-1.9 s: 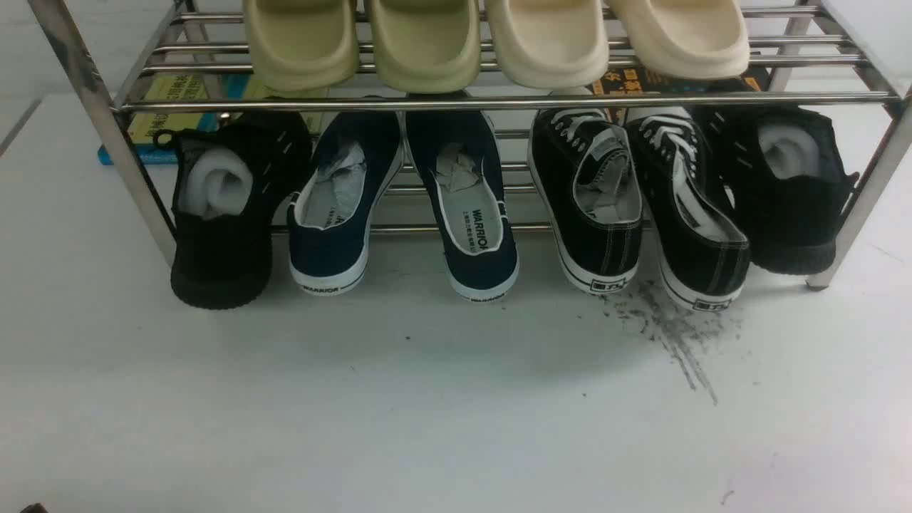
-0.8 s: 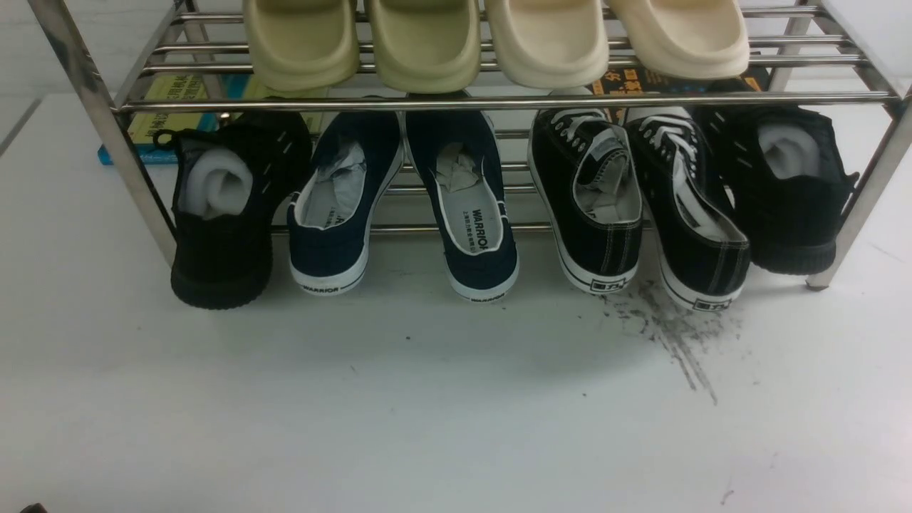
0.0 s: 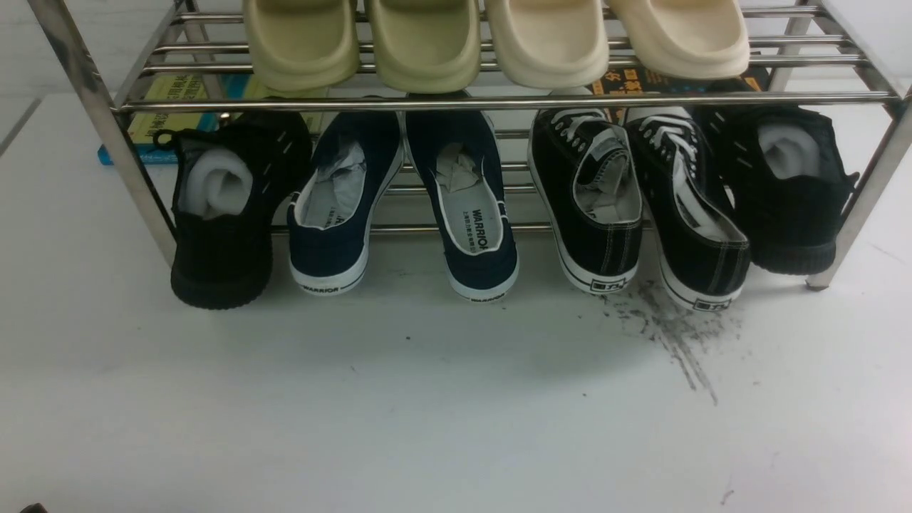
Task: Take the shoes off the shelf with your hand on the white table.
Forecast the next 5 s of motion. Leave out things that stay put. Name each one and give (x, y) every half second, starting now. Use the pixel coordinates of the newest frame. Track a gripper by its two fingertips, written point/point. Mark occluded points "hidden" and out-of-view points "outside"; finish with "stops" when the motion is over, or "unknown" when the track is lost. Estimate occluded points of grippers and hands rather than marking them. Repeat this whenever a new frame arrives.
black canvas sneaker with white laces: (688, 201) (688, 201) (688, 201) (688, 201) (688, 201) (688, 201) (732, 218) (791, 230) (724, 378) (604, 426) (580, 412)
robot's right gripper: outside outside outside (772, 271)/(788, 268) (666, 209)/(697, 199) (666, 227)/(685, 219) (723, 214)/(724, 214) (797, 214)/(799, 214) (843, 505)/(846, 505) (632, 487)/(635, 487) (559, 479)/(562, 478)

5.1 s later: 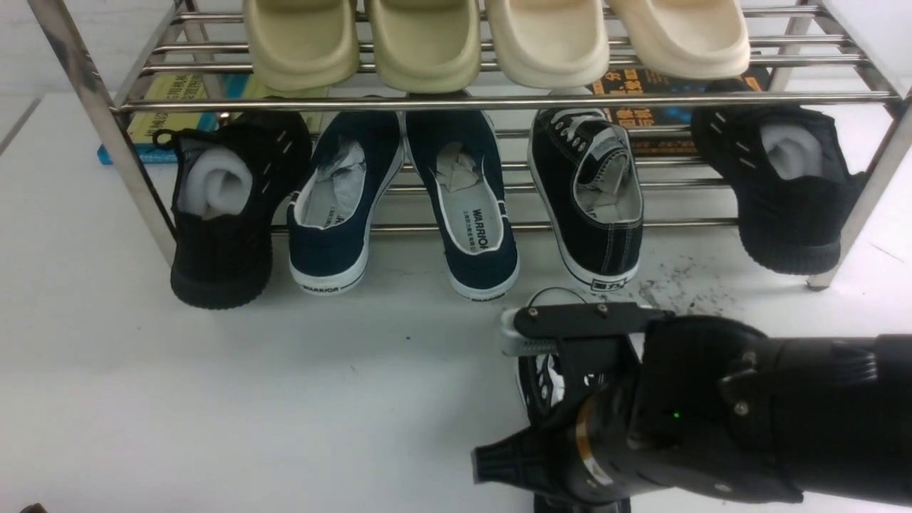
black canvas sneaker with white laces: (587, 191) (587, 191) (587, 191) (587, 191) (600, 195) (663, 214) (728, 257) (661, 342) (445, 436) (439, 421) (455, 410)
robot's right gripper: (549, 473)/(553, 472) (561, 444)/(591, 443) (566, 263)/(634, 249) (574, 194)/(625, 186) (564, 202)/(611, 195) (627, 205)/(628, 205) (695, 223)/(696, 223) (642, 340)/(644, 339) (418, 480)/(421, 479) (407, 465)/(411, 464) (459, 441)/(462, 440)

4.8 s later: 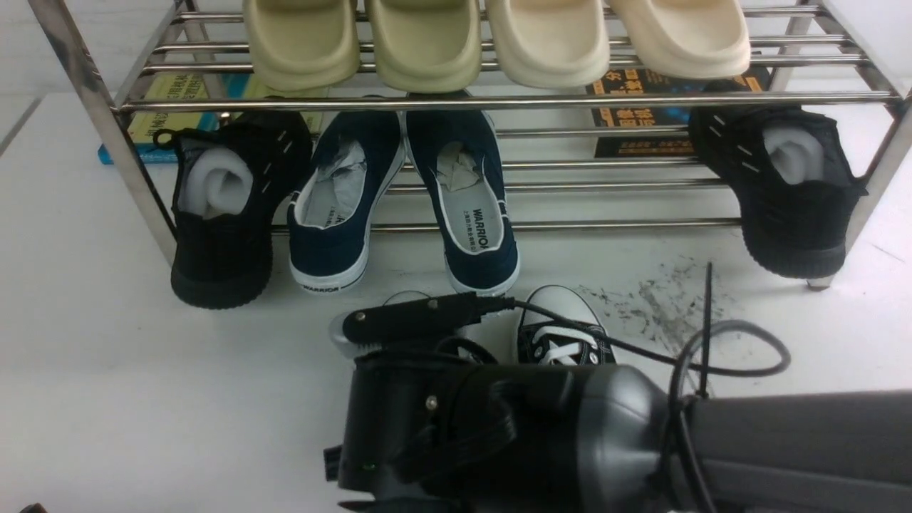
black canvas sneaker with white laces: (439, 412) (479, 406) stops
robot's right gripper: (442, 451)/(446, 450) (473, 445)/(477, 445) (463, 461)/(468, 462) (461, 470)/(478, 473) (369, 404)/(422, 394) (361, 267)/(385, 244) outside outside (894, 383)/(895, 379) (894, 384)/(895, 377) (900, 362)/(903, 354)

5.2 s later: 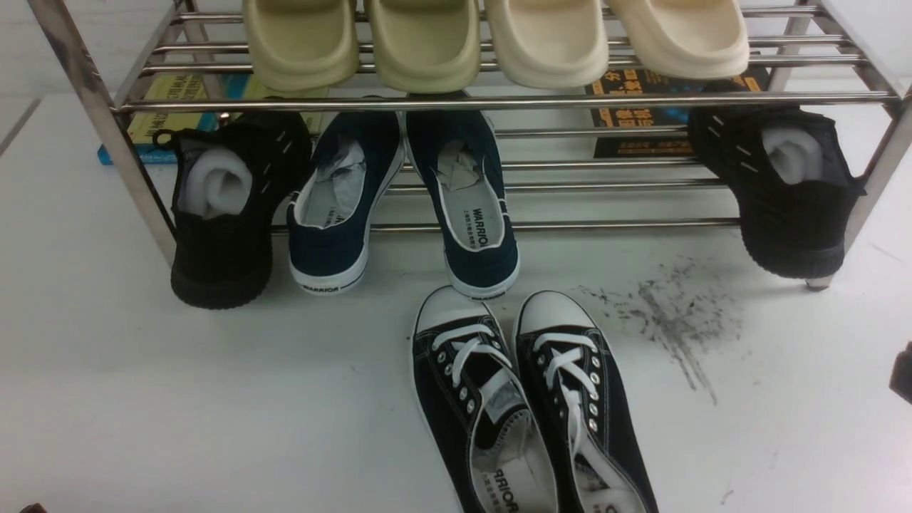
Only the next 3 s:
robot's right gripper: (904, 371)/(910, 366) outside outside outside stops

